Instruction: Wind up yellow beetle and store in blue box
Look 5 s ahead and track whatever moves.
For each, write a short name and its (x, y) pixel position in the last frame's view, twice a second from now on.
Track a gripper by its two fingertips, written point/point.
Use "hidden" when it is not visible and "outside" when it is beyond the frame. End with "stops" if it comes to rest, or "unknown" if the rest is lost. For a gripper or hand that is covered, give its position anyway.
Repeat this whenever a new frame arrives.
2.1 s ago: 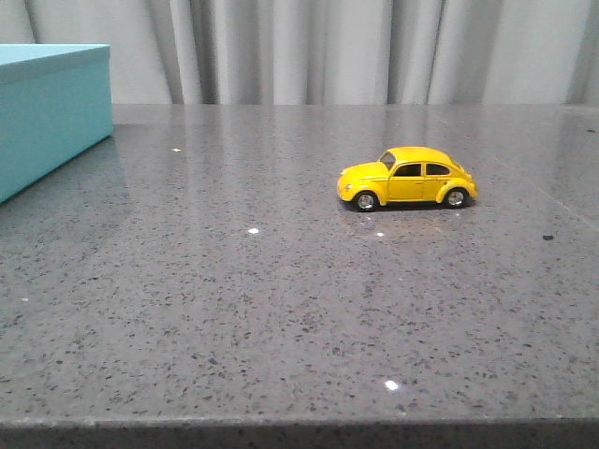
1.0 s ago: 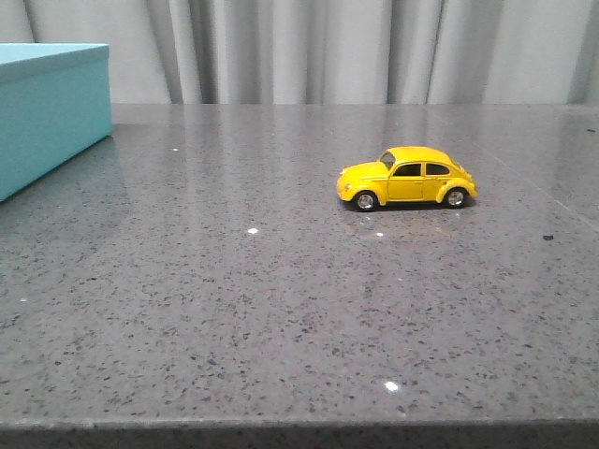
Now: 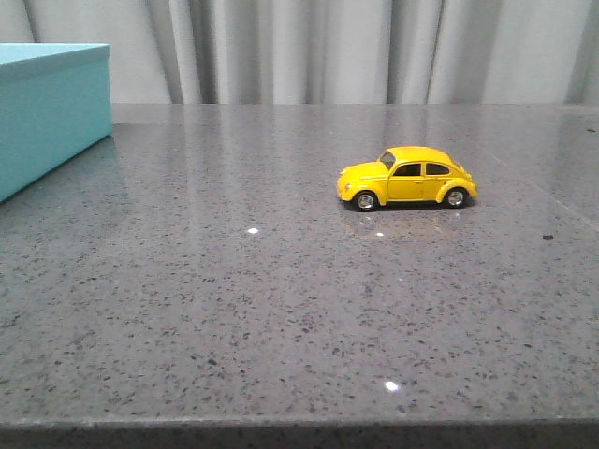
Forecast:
yellow toy beetle car: (407, 179) (407, 179) (407, 179) (407, 179) (407, 179) (407, 179) (404, 179) (415, 179) (473, 176) (475, 174) (245, 175)
robot's right gripper: outside outside outside (554, 24)/outside (405, 81)/(466, 87) (381, 119)/(441, 127) (374, 145)/(434, 152) (385, 149)/(445, 153) (468, 149)/(533, 146) (502, 79)/(573, 79) (511, 37)/(586, 39)

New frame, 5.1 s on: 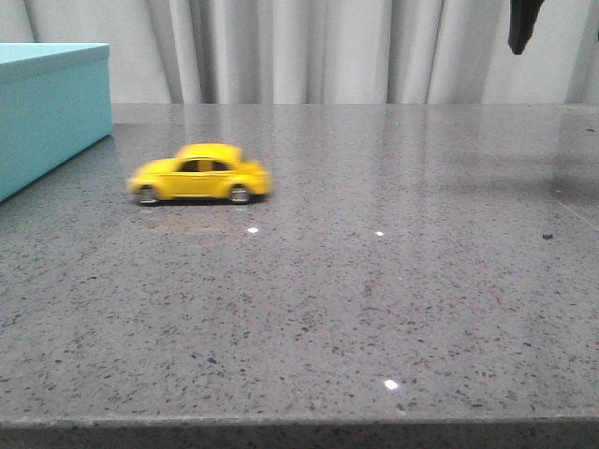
yellow toy beetle car: (199, 175) (88, 176) (88, 176) (88, 176) (88, 176) (93, 163) (106, 113) hidden hidden hidden hidden
robot's left gripper: outside outside outside (75, 19)/(80, 51) (97, 117)/(94, 149) (99, 131)/(96, 152) (112, 6)/(116, 25) outside outside outside outside
robot's right gripper: (505, 33)/(579, 35) outside outside outside outside outside outside outside outside stops

